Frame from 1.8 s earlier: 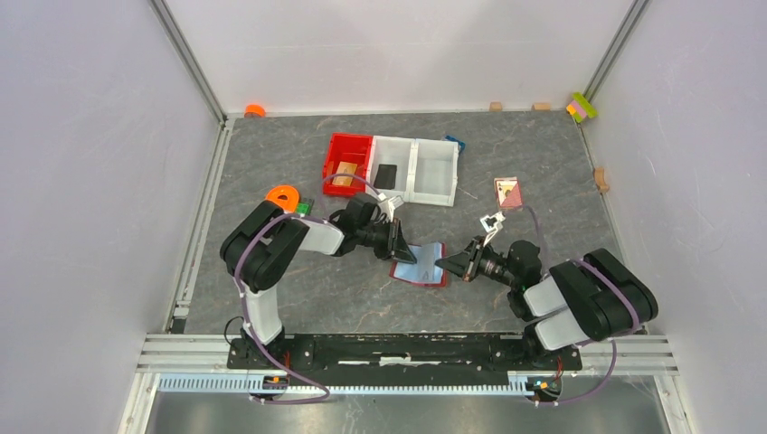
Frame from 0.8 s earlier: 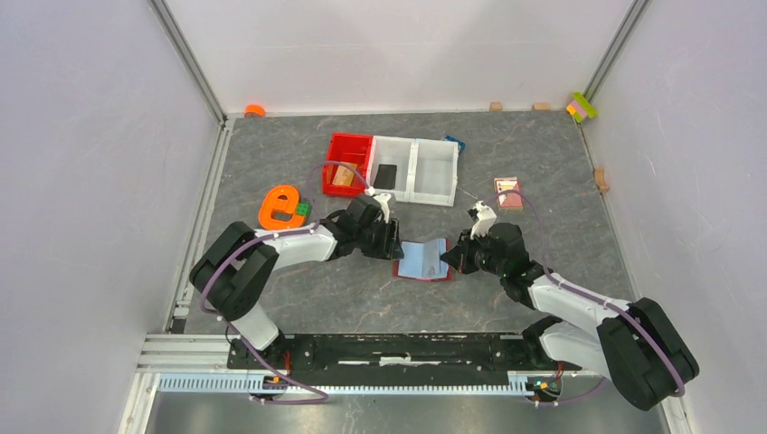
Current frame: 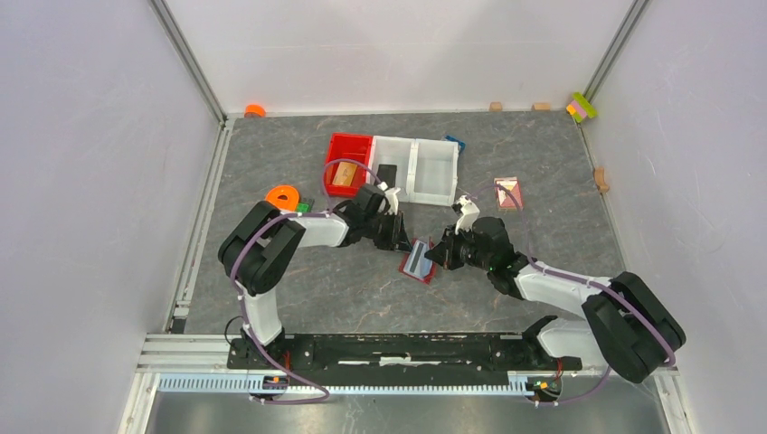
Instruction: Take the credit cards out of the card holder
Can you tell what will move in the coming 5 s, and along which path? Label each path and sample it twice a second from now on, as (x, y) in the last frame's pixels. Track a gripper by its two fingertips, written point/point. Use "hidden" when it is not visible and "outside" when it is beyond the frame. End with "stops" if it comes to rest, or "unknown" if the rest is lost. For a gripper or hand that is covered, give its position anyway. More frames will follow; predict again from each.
red card holder: (418, 260) (422, 261) (423, 261) (424, 261) (425, 261) (426, 261) (430, 260) (433, 258) (434, 254) (437, 249) (441, 247)
white card with dark stripe: (417, 259) (419, 259) (421, 259) (421, 260) (421, 260) (421, 260) (421, 258) (421, 255) (423, 252) (427, 247) (430, 245)
robot's right gripper: (427, 253)/(427, 253) (435, 253)/(435, 253) (436, 254)/(436, 254) (436, 254)/(436, 254) (437, 256)/(437, 256) (435, 256)/(435, 256) (457, 255)/(460, 255) (450, 245)/(465, 240) (436, 255)/(442, 252) stops

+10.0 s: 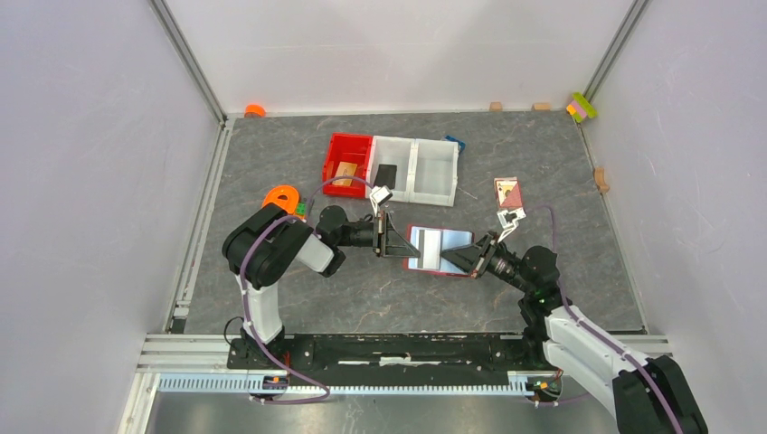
red card holder: (439, 251) (439, 251) (440, 252) (439, 249) (438, 247) (437, 245) (421, 255) (402, 262) (384, 261) stops
white card with dark stripe: (429, 249) (429, 250) (430, 251) (433, 249) (436, 247) (440, 245) (437, 230) (423, 207) (393, 171) (413, 163) (424, 172)
robot's left gripper: (420, 253)/(420, 253) (420, 253)/(420, 253) (421, 255)/(421, 255) (421, 255)/(421, 255) (421, 255)/(421, 255) (420, 250)/(420, 250) (410, 255)/(410, 255) (382, 272)/(382, 272) (366, 268)/(366, 268) stops
robot's right gripper: (441, 252)/(441, 252) (439, 254)/(439, 254) (436, 257)/(437, 256) (436, 256)/(436, 256) (438, 256)/(438, 256) (446, 250)/(446, 250) (455, 237)/(455, 237) (426, 216)/(426, 216) (398, 172)/(398, 172) (422, 167)/(422, 167) (430, 168)/(430, 168)

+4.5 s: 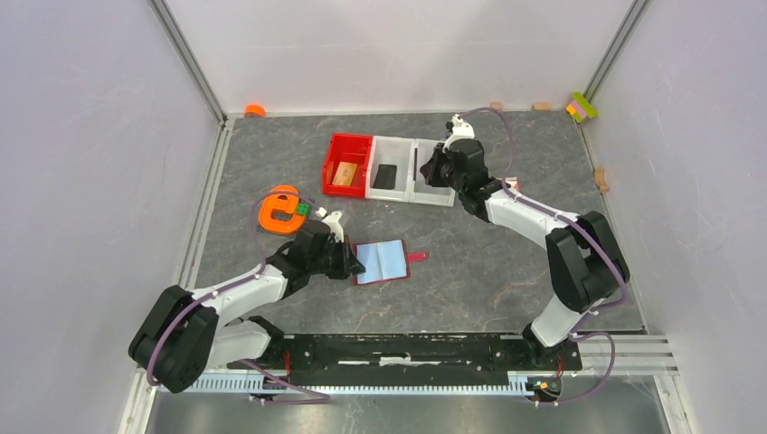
red card holder: (381, 261) (381, 261) (382, 262) (384, 263) (386, 264) (390, 265) (394, 266) stops
white card with dark stripe: (416, 164) (425, 172) (431, 178) stops
robot's left gripper: (363, 269)/(363, 269) (364, 268)/(364, 268) (364, 268)/(364, 268) (365, 271)/(365, 271) (367, 270)/(369, 270) (369, 268)/(375, 268) (385, 266)/(393, 266) (398, 267)/(406, 267) (390, 261)/(401, 261) (358, 253)/(385, 254) (328, 225)/(358, 225)
robot's right gripper: (424, 168)/(424, 168) (429, 168)/(429, 168) (423, 172)/(440, 173) (425, 212)/(445, 207) (427, 260)/(438, 255) (423, 262)/(431, 259) (422, 262)/(425, 261) (423, 266)/(426, 265) (424, 259)/(432, 255) (442, 243)/(460, 238) (480, 228)/(515, 225)

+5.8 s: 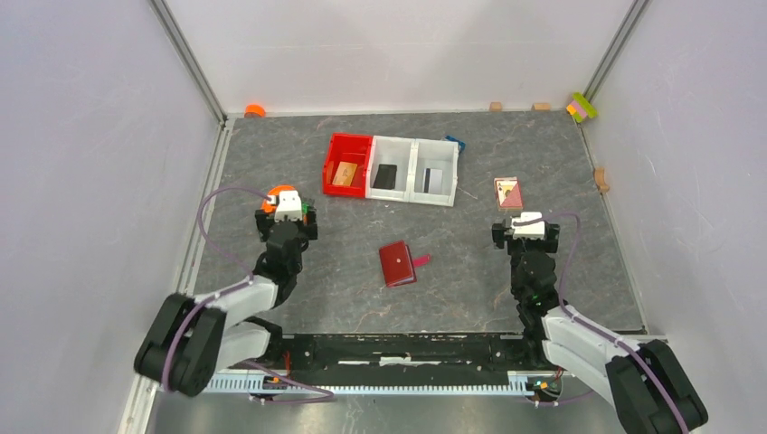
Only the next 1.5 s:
robot's right gripper: (506, 219)/(542, 219) (510, 214)/(546, 213) (526, 210)/(562, 215) (524, 210)/(560, 214)

